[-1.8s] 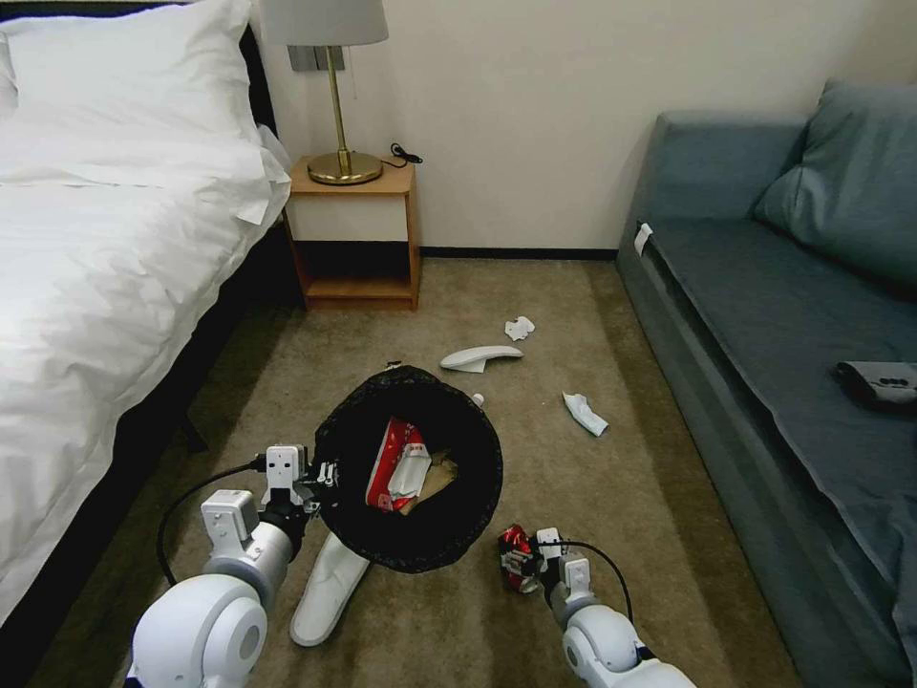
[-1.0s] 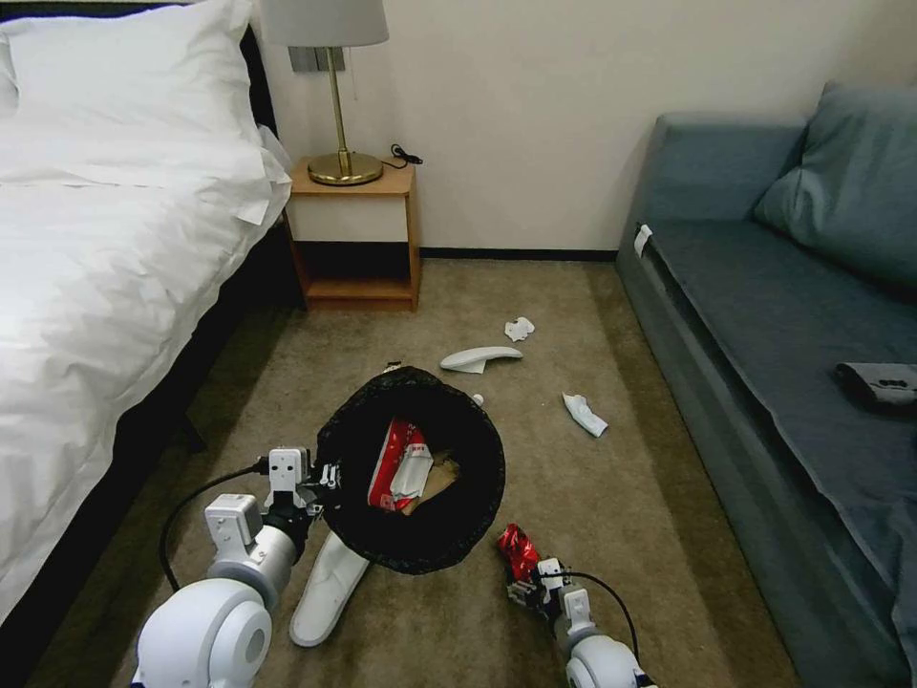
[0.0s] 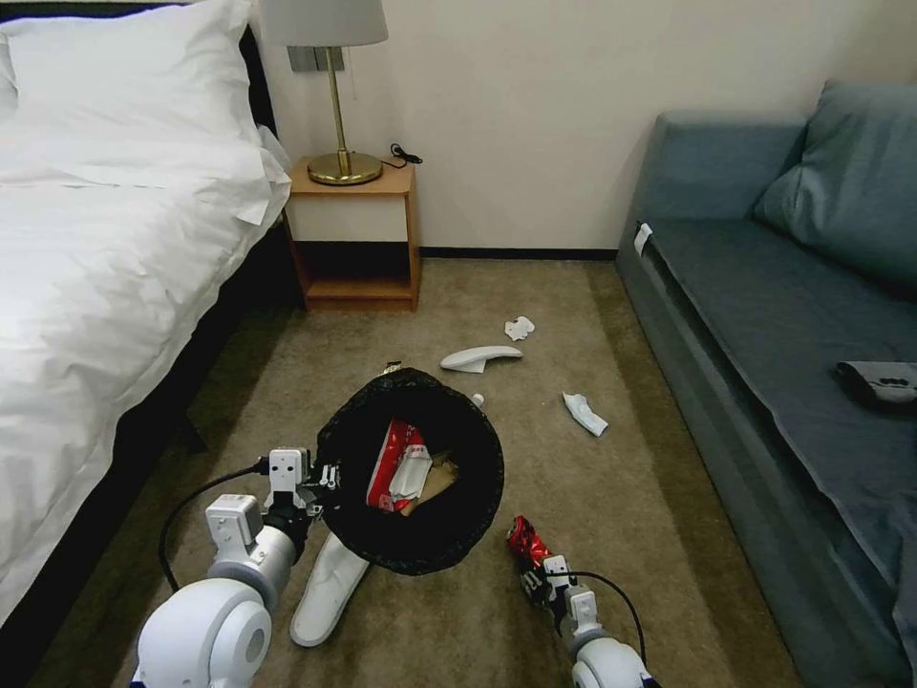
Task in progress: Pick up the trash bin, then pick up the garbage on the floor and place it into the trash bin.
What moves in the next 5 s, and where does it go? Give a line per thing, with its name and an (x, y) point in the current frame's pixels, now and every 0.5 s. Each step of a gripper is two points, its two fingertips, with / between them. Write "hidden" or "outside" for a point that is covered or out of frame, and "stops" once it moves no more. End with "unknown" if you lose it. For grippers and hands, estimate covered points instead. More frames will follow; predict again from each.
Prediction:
black lined trash bin: (410, 472) (407, 479) (404, 484) (416, 502) (446, 525) (466, 527) (463, 522) (455, 524) (451, 528) (418, 495) (378, 452)
crushed red soda can: (530, 548) (540, 493) (543, 447) (526, 412) (478, 430) (451, 455) (443, 476) (433, 508) (421, 552) (387, 522) (348, 473)
red and white package: (398, 469) (396, 479) (394, 486) (405, 507) (440, 531) (461, 537) (456, 534) (450, 532) (450, 533) (417, 495) (376, 447)
crumpled brown paper: (431, 482) (427, 492) (426, 497) (438, 520) (470, 544) (489, 550) (485, 548) (477, 549) (471, 553) (438, 513) (398, 463)
robot's left gripper: (338, 450)/(340, 450) (338, 458)/(340, 458) (338, 464)/(340, 464) (351, 484)/(352, 484) (377, 502)/(379, 502) (408, 502)/(409, 502) (404, 496)/(405, 496) (395, 499)/(396, 499) (390, 501)/(392, 501) (380, 508)/(381, 508) (329, 467)/(331, 468)
robot's right gripper: (544, 553)/(521, 559) (553, 498)/(528, 504) (555, 443)/(528, 450) (547, 397)/(517, 412) (503, 413)/(474, 434) (461, 444)/(434, 467) (473, 449)/(442, 475) (490, 438)/(437, 481) (494, 427)/(440, 469) (544, 354)/(484, 397) (599, 356)/(533, 382)

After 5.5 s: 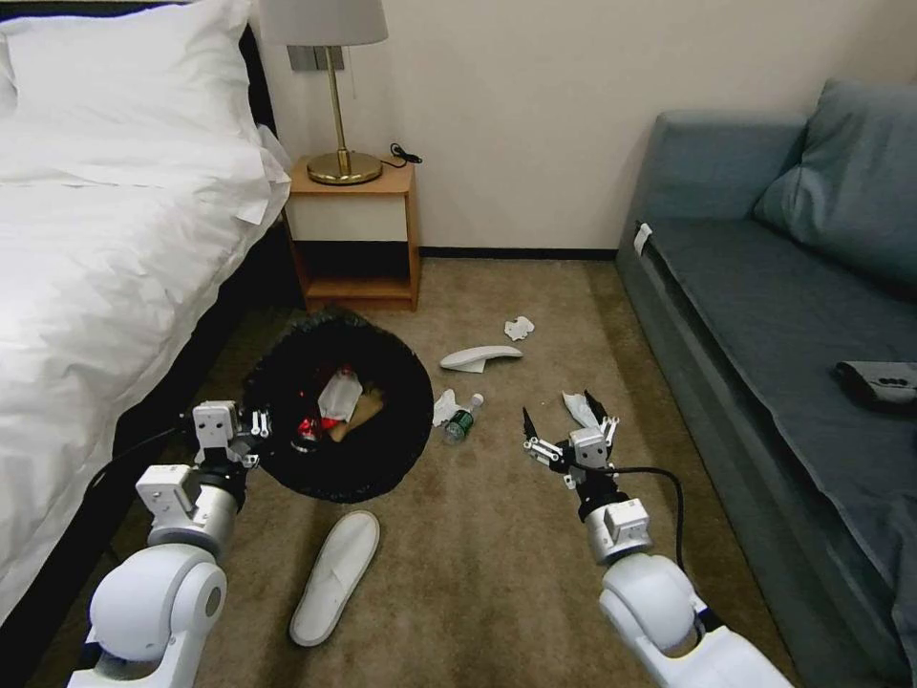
black lined trash bin: (338, 409) (335, 391) (361, 413) (370, 420) (370, 422) (371, 424) stops
crushed red soda can: (309, 424) (312, 424) (341, 443) (347, 450) (346, 451) (346, 451) stops
white slipper: (335, 578) (335, 578) (337, 578) (371, 562) (403, 556) (434, 550) (452, 553) (452, 570) (452, 593) stops
red and white package: (335, 398) (335, 384) (362, 403) (370, 410) (370, 411) (371, 412) (372, 414) stops
crumpled brown paper: (358, 413) (360, 397) (387, 419) (394, 426) (394, 427) stops
robot's left gripper: (263, 388)/(265, 388) (260, 379)/(262, 379) (289, 399)/(290, 399) (295, 404)/(297, 404) (295, 407)/(297, 407) (296, 405)/(298, 405) (298, 407)/(299, 407) (299, 408)/(301, 408) (300, 409)/(301, 409) (303, 411)/(305, 411) (293, 400)/(295, 400)
robot's right gripper: (588, 400)/(526, 414) (606, 394)/(542, 394) (601, 400)/(538, 404) (593, 412)/(530, 419) (589, 414)/(526, 422) (590, 417)/(526, 425) (589, 419)/(525, 428) (590, 422)/(527, 433) (588, 417)/(524, 434) (599, 408)/(535, 428) (571, 441)/(528, 484)

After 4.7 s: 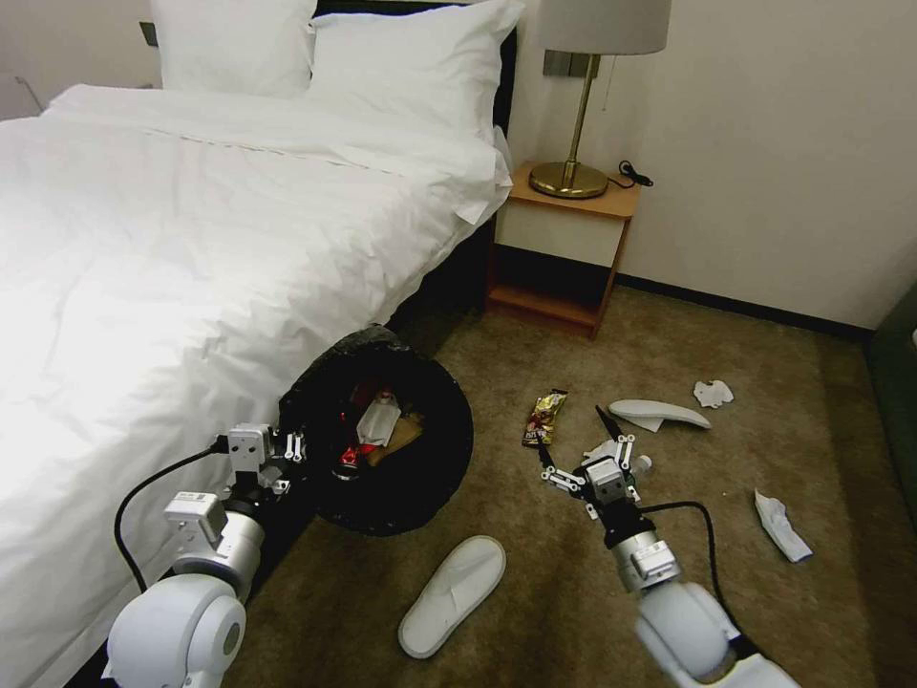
robot's right gripper: (598, 411)/(538, 437) (565, 473)/(534, 524) (514, 519)/(504, 579) (470, 530)/(471, 591) (488, 536)/(494, 593) (482, 542)/(491, 597) (481, 537)/(493, 590) (468, 519)/(478, 570) (464, 516)/(472, 566) (457, 513)/(465, 563) (468, 528)/(477, 579)

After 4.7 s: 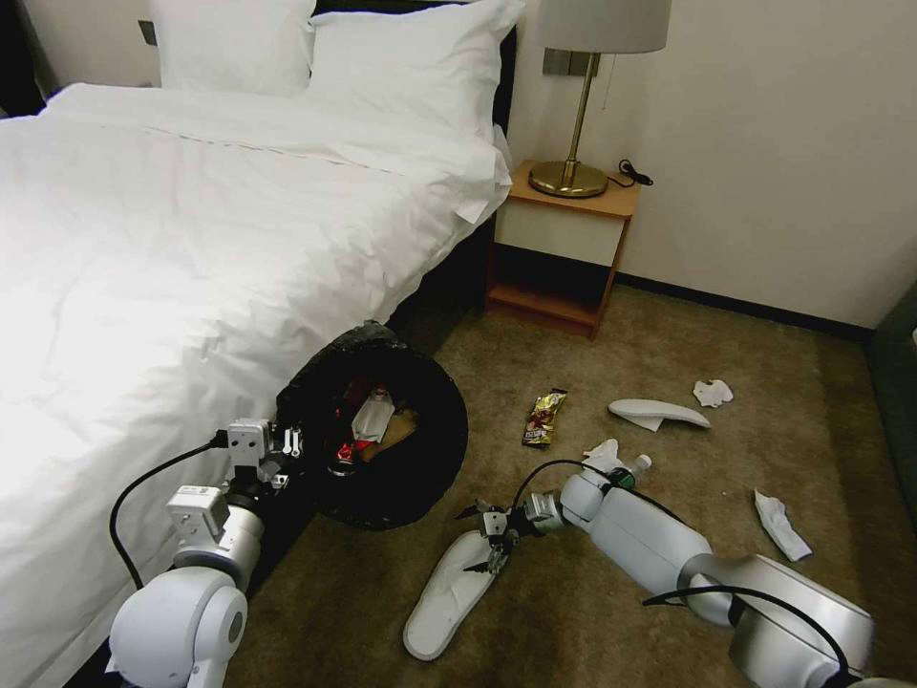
black lined trash bin: (372, 427) (372, 426) (372, 426) (375, 426) (377, 426) (375, 426) (373, 427) (372, 429) (373, 436) (375, 444) (426, 492)
crushed red soda can: (345, 456) (345, 454) (345, 453) (348, 454) (348, 454) (347, 455) (345, 455) (344, 457) (346, 466) (348, 474) (401, 533)
white slipper: (453, 595) (453, 595) (453, 595) (452, 595) (449, 588) (448, 568) (447, 546) (457, 515) (506, 452) (555, 388) (530, 311)
red and white package: (370, 417) (370, 416) (370, 416) (372, 416) (372, 416) (371, 416) (370, 417) (369, 419) (371, 426) (372, 433) (424, 489)
crumpled brown paper: (391, 433) (391, 432) (391, 432) (393, 431) (395, 431) (394, 432) (392, 432) (390, 434) (391, 442) (393, 450) (447, 507)
robot's left gripper: (298, 407)/(300, 407) (296, 405)/(298, 406) (298, 405)/(299, 405) (301, 405)/(302, 405) (301, 405)/(303, 406) (302, 404)/(303, 404) (302, 404)/(304, 404) (296, 408)/(298, 408) (291, 407)/(293, 407) (306, 426)/(308, 426) (358, 470)/(359, 470)
robot's right gripper: (459, 518)/(467, 569) (474, 534)/(484, 585) (470, 535)/(479, 582) (465, 531)/(473, 579) (461, 543)/(465, 568) (466, 553)/(466, 554) (467, 551)/(467, 551) (481, 510)/(481, 510) (559, 500)/(559, 500) (576, 399)/(576, 399) (554, 336)/(554, 336)

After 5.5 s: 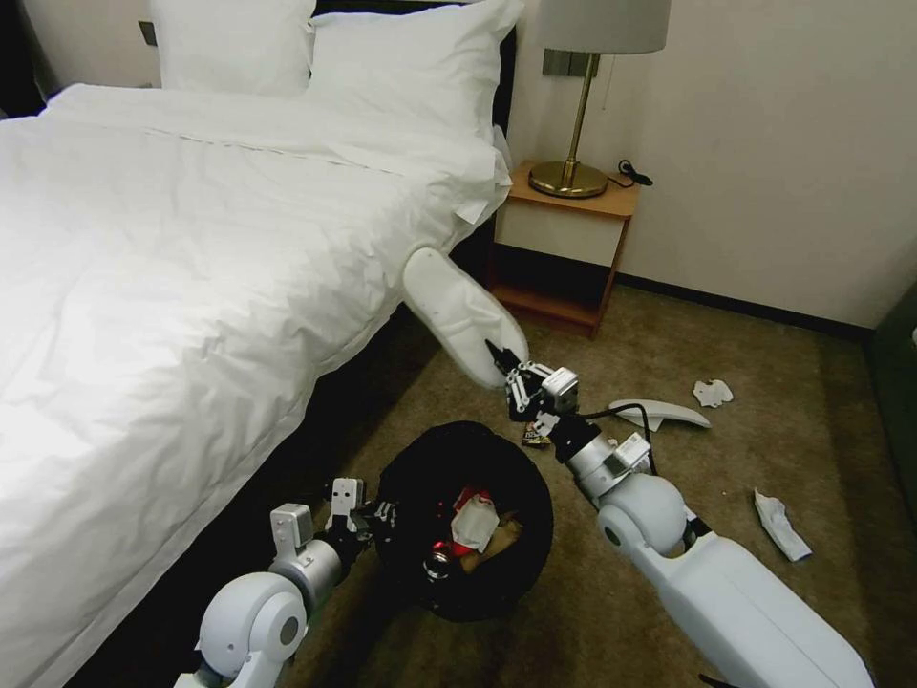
black lined trash bin: (466, 520) (468, 517) (461, 524) (454, 530) (449, 520) (437, 499) stops
crushed red soda can: (438, 560) (444, 556) (433, 557) (422, 557) (421, 553) (415, 542) (410, 536) hidden hidden hidden hidden
white slipper: (464, 317) (438, 350) (431, 383) (424, 416) (405, 427) (401, 440) (408, 447) (410, 474) (411, 501) (410, 513) (411, 513)
red and white package: (471, 520) (477, 517) (467, 520) (456, 523) (453, 520) (444, 509) (438, 502) stops
crumpled brown paper: (493, 542) (499, 539) (488, 542) (476, 545) (473, 542) (463, 529) (458, 522) (460, 519) (462, 517) stops
robot's left gripper: (400, 493)/(401, 494) (405, 491)/(406, 491) (397, 488)/(398, 488) (396, 490)/(398, 489) (388, 490)/(390, 489) (376, 484)/(377, 484) (371, 479)/(372, 479) (372, 477)/(373, 477) (372, 478)/(373, 478) (371, 483)/(373, 483) (371, 488)/(372, 488)
robot's right gripper: (492, 343)/(492, 343) (468, 374)/(468, 374) (462, 417)/(462, 418) (458, 434)/(458, 434) (441, 442)/(441, 442) (438, 456)/(437, 457) (443, 465)/(443, 465) (438, 475)/(438, 475) (443, 476)/(429, 489) (462, 467)/(423, 507) (481, 433)/(436, 482)

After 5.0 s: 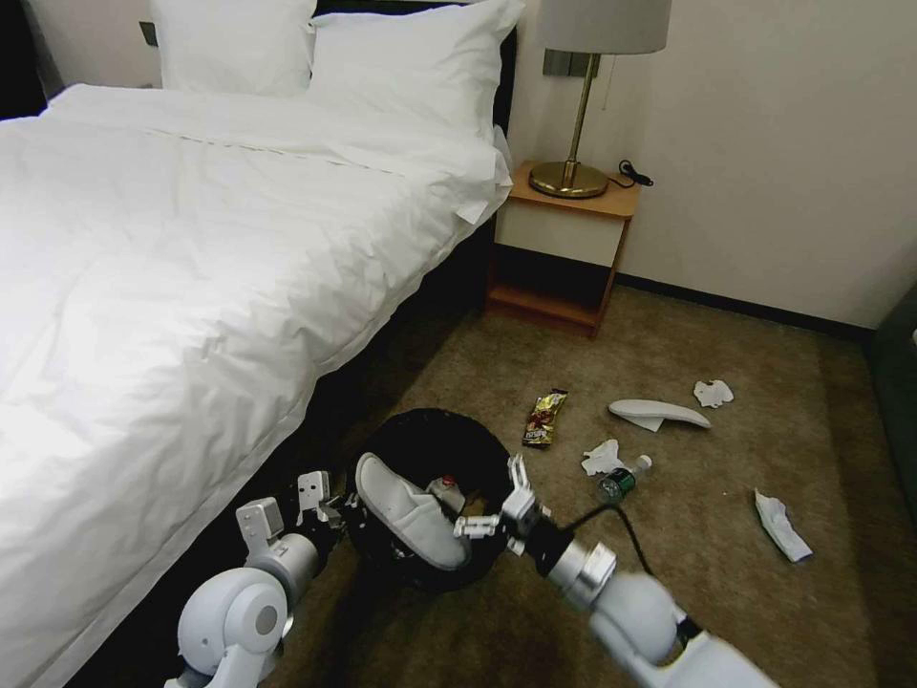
red and white package: (441, 500) (441, 512) (440, 497) (438, 483) (438, 480) stops
crumpled brown paper: (467, 513) (468, 523) (467, 510) (465, 497) stops
robot's left gripper: (371, 488)/(372, 488) (369, 498)/(370, 497) (367, 485)/(368, 485) (367, 471)/(368, 471) stops
robot's right gripper: (481, 433)/(436, 482) (522, 355)/(470, 400) (645, 351)/(576, 369) (697, 421)/(631, 412) (675, 433)/(612, 423) (670, 425)/(606, 420) (665, 420)/(599, 419) (655, 426)/(592, 428) (637, 429)/(575, 434) (624, 437)/(563, 444) (621, 437)/(560, 447)

